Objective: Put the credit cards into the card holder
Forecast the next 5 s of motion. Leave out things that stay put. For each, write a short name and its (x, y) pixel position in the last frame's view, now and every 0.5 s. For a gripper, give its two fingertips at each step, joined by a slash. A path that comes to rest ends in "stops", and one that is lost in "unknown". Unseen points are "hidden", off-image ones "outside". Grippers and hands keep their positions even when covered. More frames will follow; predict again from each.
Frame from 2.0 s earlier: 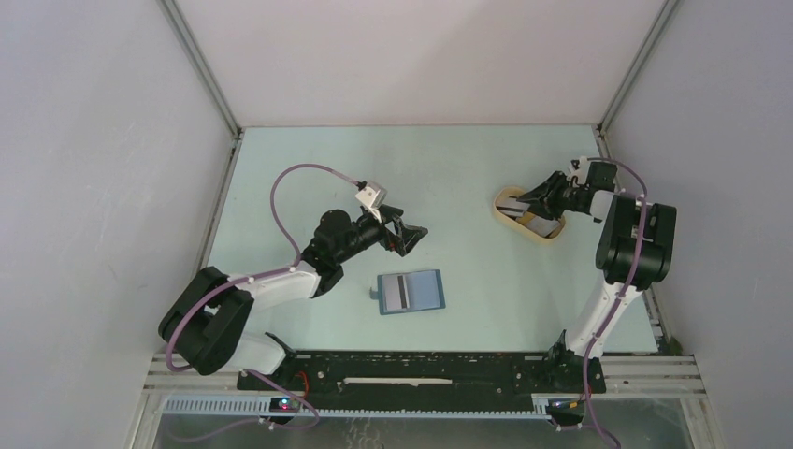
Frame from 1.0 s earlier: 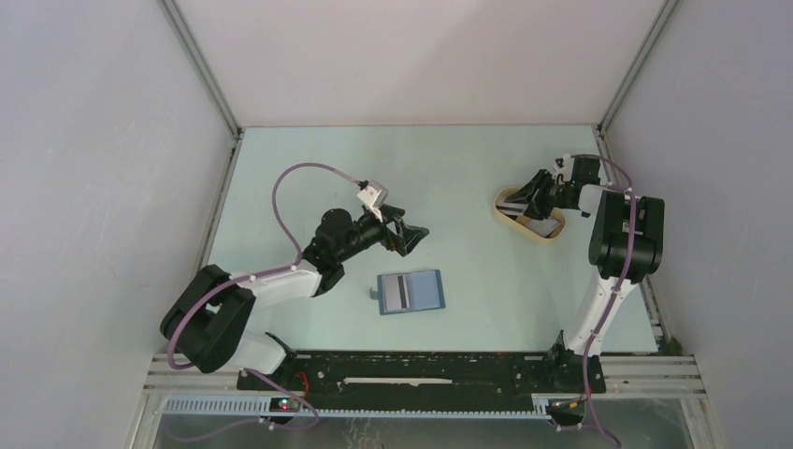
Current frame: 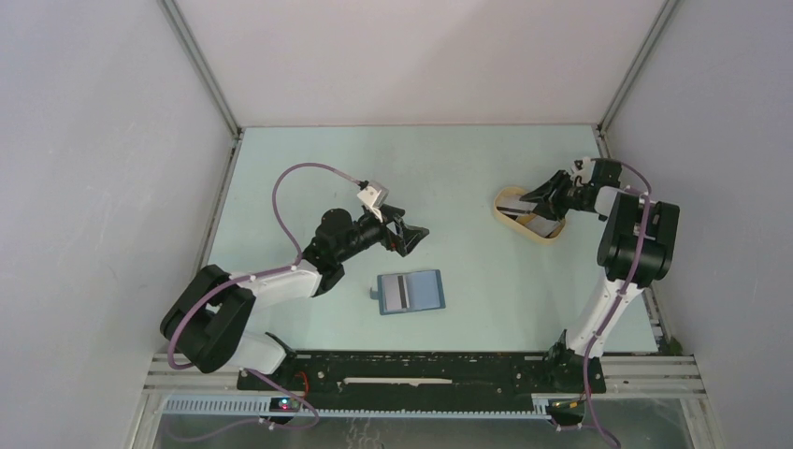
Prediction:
black credit card: hidden hidden hidden (546, 212) (548, 213) (554, 212) (561, 205) (477, 243) (462, 272) stops
robot's left gripper: (405, 212)/(427, 230) (405, 212)/(427, 230) (405, 212)/(427, 230) (405, 212)/(427, 230) (405, 212)/(427, 230) (405, 213)/(427, 230) (409, 214)/(430, 233) (422, 217)/(431, 247) (435, 240)/(434, 261) (448, 252)/(450, 272) (449, 265)/(451, 279)
robot's right gripper: (523, 198)/(527, 207) (528, 197)/(532, 206) (537, 201)/(540, 208) (543, 204)/(546, 210) (548, 210)/(548, 210) (560, 212)/(560, 212) (572, 208)/(572, 208) (492, 234)/(492, 234) (468, 273)/(468, 273) (474, 264)/(474, 264) (476, 259)/(476, 259)

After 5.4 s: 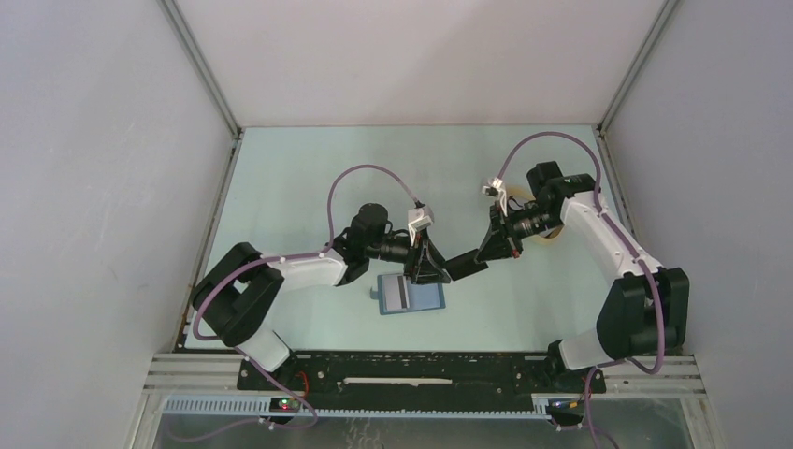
black credit card: (465, 265) (465, 265) (465, 265) (451, 266) (433, 268) (416, 269) (402, 277) (398, 282) (399, 286) stops
robot's left gripper: (449, 267)/(451, 280) (450, 269)/(451, 279) (450, 270)/(451, 276) (451, 270)/(451, 272) (447, 268)/(447, 268) (407, 280)/(407, 280) (394, 288)/(394, 288) (391, 289)/(391, 289) (393, 297)/(393, 297) stops
robot's right gripper: (475, 259)/(475, 259) (474, 260)/(474, 260) (474, 260)/(474, 260) (473, 260)/(473, 260) (476, 262)/(478, 249) (465, 275)/(466, 262) (437, 284)/(440, 278) (431, 287)/(434, 283) stops

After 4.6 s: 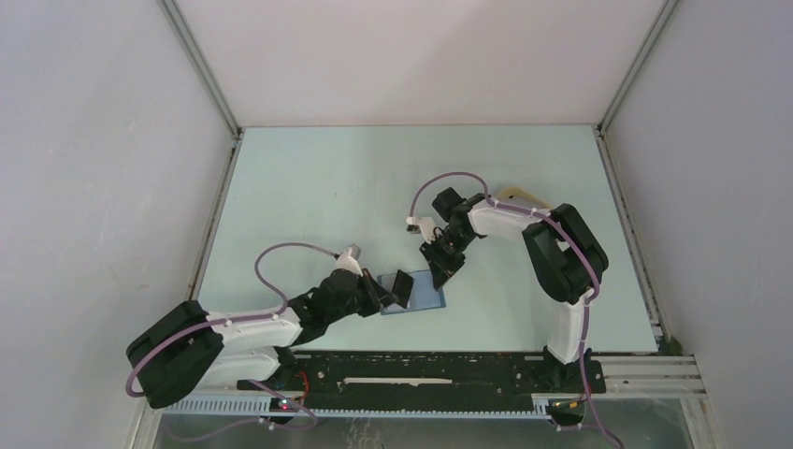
black credit card: (401, 289) (403, 289) (405, 289) (406, 289) (408, 289) (410, 289) (411, 290) (413, 290) (416, 289) (420, 291) (429, 296)
robot's left gripper: (396, 297)/(396, 297) (395, 299)/(395, 299) (401, 298)/(401, 298) (403, 300)/(403, 300) (404, 298)/(404, 298) (411, 299)/(411, 299) (411, 302)/(417, 297) (412, 302)/(421, 296) stops
robot's right gripper: (436, 288)/(438, 287) (436, 288)/(438, 286) (436, 288)/(438, 287) (436, 288)/(438, 287) (436, 288)/(438, 287) (436, 288)/(438, 287) (435, 287)/(437, 285) (406, 266)/(408, 265) (394, 287)/(395, 287) (408, 284)/(409, 283) (420, 285)/(421, 284)

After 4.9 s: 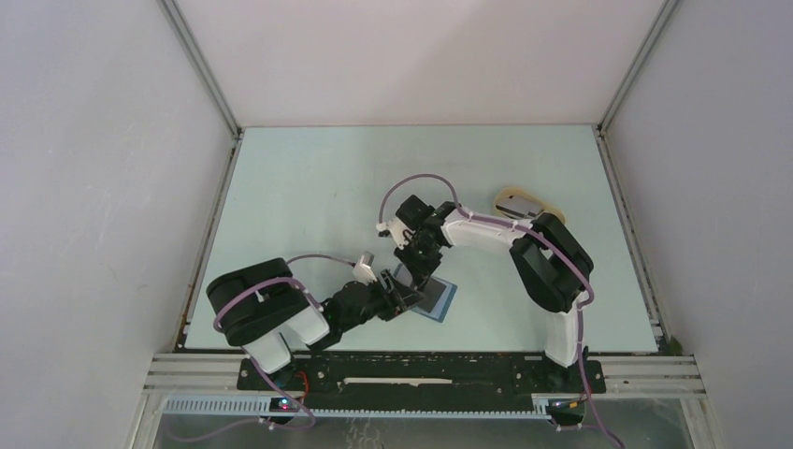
black credit card: (429, 294) (431, 309) (432, 309) (432, 309) (432, 309) (432, 309) (432, 309) (441, 304) (454, 291) stops
blue card holder: (424, 293) (429, 300) (429, 300) (429, 300) (429, 300) (429, 300) (429, 300) (434, 297) (442, 291) stops
robot's left gripper: (415, 301)/(425, 294) (414, 299)/(425, 294) (409, 285)/(421, 288) (405, 274)/(412, 278) (429, 284)/(429, 284) (427, 290)/(427, 290) (428, 295)/(429, 295) (431, 296)/(432, 297) (444, 284)/(447, 285) (436, 258)/(440, 261) (427, 258)/(437, 263)
robot's right gripper: (419, 284)/(419, 283) (426, 295)/(427, 294) (449, 264)/(450, 261) (453, 316)/(453, 316) (447, 324)/(447, 324) (446, 324)/(446, 324) (446, 322)/(446, 322) (454, 309)/(454, 309) (469, 280)/(468, 278) (463, 265)/(465, 257) (466, 277)/(471, 277)

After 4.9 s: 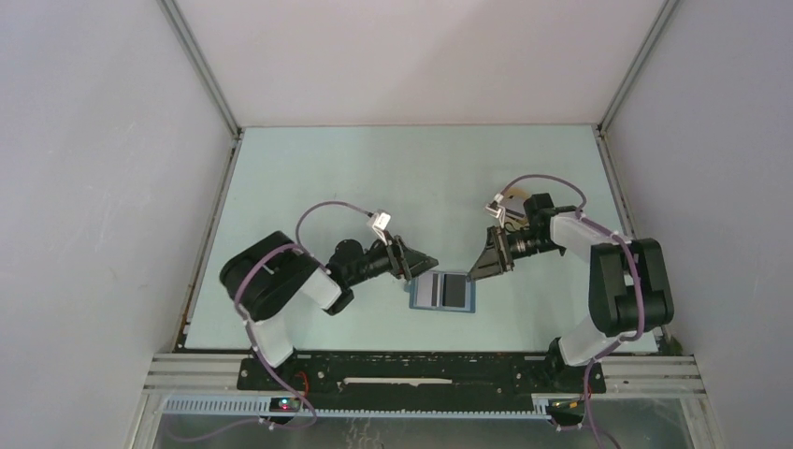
robot's left gripper: (427, 255)/(438, 260) (426, 272)/(436, 276) (414, 285)/(424, 286) stops
robot's right gripper: (467, 277)/(471, 275) (460, 282)/(470, 287) (458, 285)/(469, 291) (457, 284)/(468, 290) (456, 282)/(466, 288) (455, 279)/(463, 285) stops

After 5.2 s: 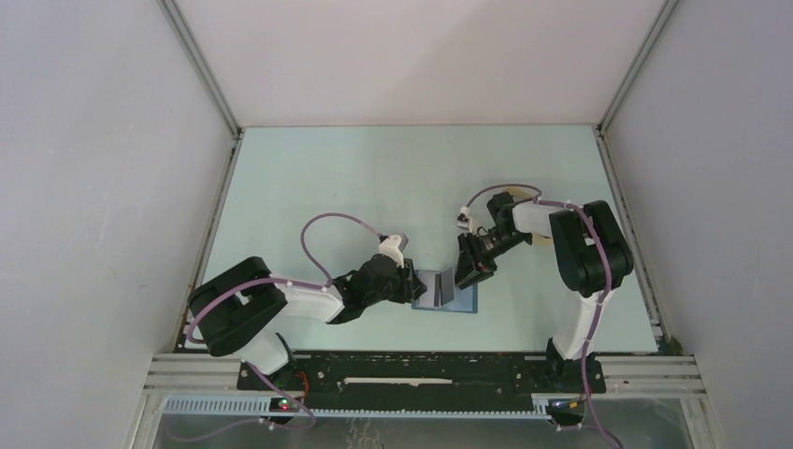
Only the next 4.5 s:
robot's left gripper: (417, 286)/(425, 287) (419, 285)/(427, 287) (417, 284)/(425, 285) (417, 283)/(424, 285) (439, 287)/(443, 288) (453, 288)/(457, 289) (444, 248)/(455, 255) (417, 167)/(448, 189) (423, 185)/(452, 208) (423, 185)/(452, 208)
robot's right gripper: (452, 285)/(459, 287) (446, 291)/(455, 290) (447, 291)/(457, 289) (453, 287)/(462, 283) (473, 271)/(479, 267) (493, 245)/(498, 240) (511, 214)/(535, 194) (528, 196)/(542, 202) (537, 206)/(540, 210) (539, 206)/(542, 210)

